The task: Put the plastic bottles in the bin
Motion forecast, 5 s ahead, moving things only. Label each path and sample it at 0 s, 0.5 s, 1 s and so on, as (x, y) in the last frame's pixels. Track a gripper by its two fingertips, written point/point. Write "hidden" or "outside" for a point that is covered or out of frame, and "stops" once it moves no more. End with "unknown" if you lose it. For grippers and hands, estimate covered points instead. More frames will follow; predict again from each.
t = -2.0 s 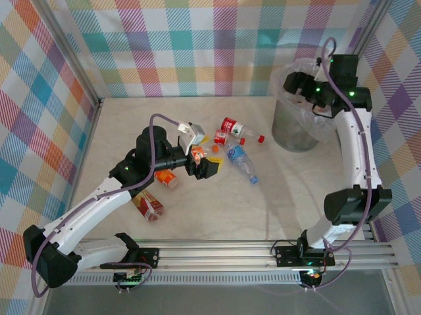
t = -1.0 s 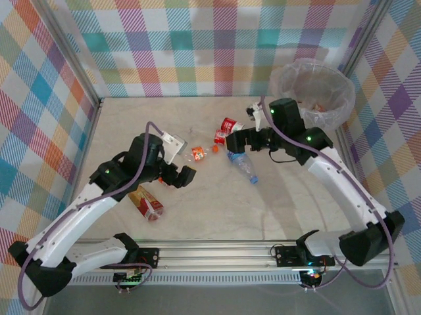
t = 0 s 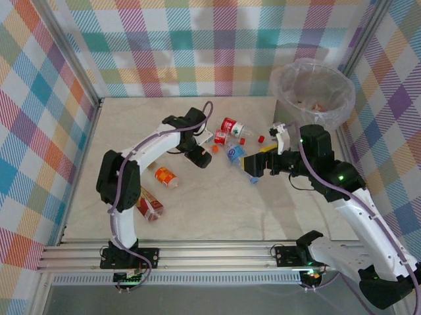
small clear bottle with orange cap: (201, 153) (202, 154) (203, 155) (210, 153) (221, 150) (232, 146) (233, 148) (241, 140) (267, 119) (297, 89) (317, 76)
robot's left gripper: (188, 150)/(203, 163) (183, 147)/(198, 160) (188, 153)/(199, 162) (189, 161)/(199, 167) (206, 158)/(216, 160) (226, 159)/(233, 161) (229, 160)/(236, 163) (222, 157)/(234, 165) (199, 152)/(212, 171) (181, 157)/(197, 180) (182, 159)/(199, 181)
robot's right gripper: (242, 159)/(260, 151) (242, 161)/(260, 155) (242, 162)/(260, 155) (243, 161)/(261, 157) (234, 149)/(249, 153) (227, 142)/(239, 147) (229, 142)/(237, 147) (235, 141)/(243, 144) (262, 115)/(275, 116) (291, 83)/(308, 84) (313, 67)/(328, 69)

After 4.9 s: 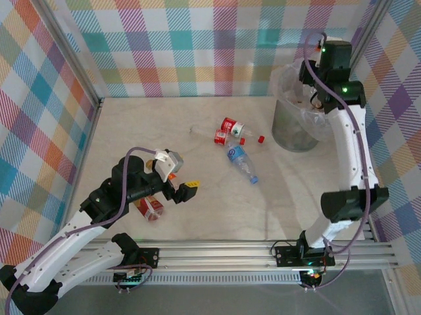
small clear bottle with orange cap: (316, 72) (322, 91) (325, 104) (322, 104) stops
blue-label water bottle: (239, 159) (239, 159) (239, 159) (239, 159) (239, 159) (239, 159) (239, 159) (239, 159) (239, 158) (240, 150) (247, 127)
robot's left gripper: (183, 159)/(199, 182) (183, 159)/(199, 180) (184, 160)/(200, 181) (184, 160)/(200, 181) (187, 163)/(202, 184) (189, 166)/(202, 187) (189, 168)/(202, 189) (189, 168)/(202, 189) (189, 167)/(202, 188) (188, 166)/(202, 187) (185, 159)/(201, 177)
robot's right gripper: (309, 67)/(325, 69) (325, 87)/(339, 91) (324, 88)/(346, 96) (319, 85)/(342, 94) (274, 132)/(294, 134) (240, 160)/(261, 156) (235, 161)/(255, 155) (234, 160)/(251, 155) (232, 162)/(246, 157) (233, 152)/(246, 147) (233, 130)/(248, 125)

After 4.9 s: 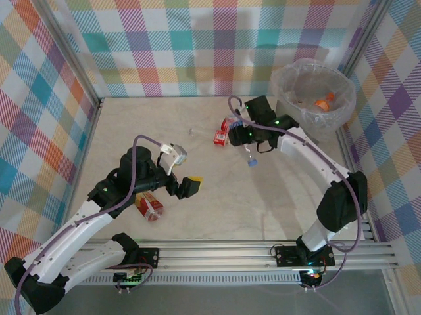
blue-label water bottle: (241, 136) (272, 90) (297, 81) (314, 75) (310, 83) (305, 91) (304, 93) hidden (304, 93) stops
robot's right gripper: (233, 137)/(247, 133) (265, 87)/(282, 87) (296, 63)/(311, 72) (318, 63)/(329, 76) (312, 74)/(322, 89) (309, 74)/(322, 93) (311, 70)/(328, 86) (266, 99)/(287, 101) (225, 134)/(243, 127) (215, 141)/(234, 133) (211, 141)/(229, 132)

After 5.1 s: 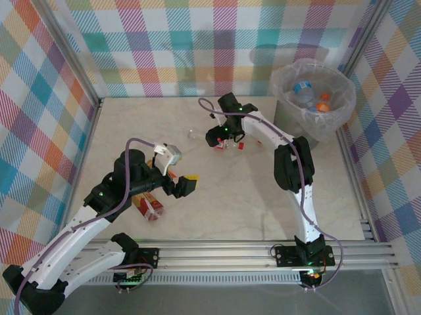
clear cola bottle with red label: (215, 140) (210, 140) (206, 141) (204, 134) (205, 109) (272, 86) (310, 90) (312, 93) (309, 93) stops
robot's right gripper: (211, 142)/(228, 134) (207, 148)/(223, 139) (204, 157)/(217, 149) (202, 154)/(213, 147) (207, 123)/(219, 117) (263, 97)/(280, 96) (301, 99)/(320, 103) (305, 102)/(325, 108) (308, 98)/(328, 105) (302, 93)/(322, 100) (256, 116)/(275, 114)

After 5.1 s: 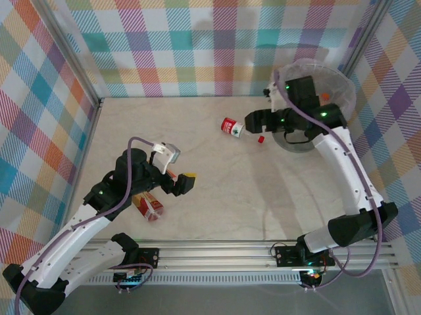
orange-label bottle with gold cap: (163, 175) (163, 175) (163, 175) (163, 175) (162, 175) (162, 175) (164, 164) (183, 140) (212, 112) (251, 87) (279, 82)
robot's left gripper: (176, 158)/(195, 174) (149, 167)/(172, 177) (137, 185)/(159, 194) (136, 188)/(158, 197) (137, 188)/(159, 198) (138, 188)/(160, 198) (143, 181)/(164, 193) (167, 155)/(187, 170) (181, 133)/(200, 148) (192, 131)/(208, 147) (193, 136)/(209, 151)
robot's right gripper: (247, 123)/(264, 121) (203, 153)/(218, 146) (169, 178)/(184, 169) (157, 176)/(171, 166) (162, 182)/(174, 172) (162, 185)/(172, 175) (165, 178)/(175, 170) (174, 148)/(186, 140) (209, 121)/(222, 115) (246, 96)/(262, 90) (276, 98)/(292, 93)

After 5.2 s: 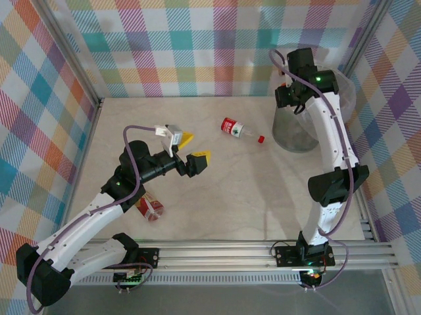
clear cola bottle with red label: hidden (309, 95) hidden hidden hidden hidden hidden (326, 95) stops
orange-label bottle with gold cap: (287, 86) (292, 92) (293, 92) (295, 93) (295, 93) (296, 90) (300, 93) stops
robot's left gripper: (193, 136)/(209, 152) (193, 136)/(209, 152) (193, 138)/(209, 153) (194, 138)/(210, 153) (194, 137)/(210, 153) (195, 138)/(210, 153) (194, 139)/(210, 154) (196, 142)/(210, 162) (198, 145)/(211, 165) (199, 146)/(212, 166) (200, 147)/(214, 167)
robot's right gripper: (283, 99)/(299, 96) (290, 98)/(309, 95) (289, 94)/(311, 92) (294, 102)/(316, 101) (293, 101)/(305, 102) (290, 102)/(299, 103) (283, 102)/(295, 103) (249, 129)/(263, 127) (230, 139)/(249, 132) (232, 129)/(252, 122) (232, 134)/(250, 130)

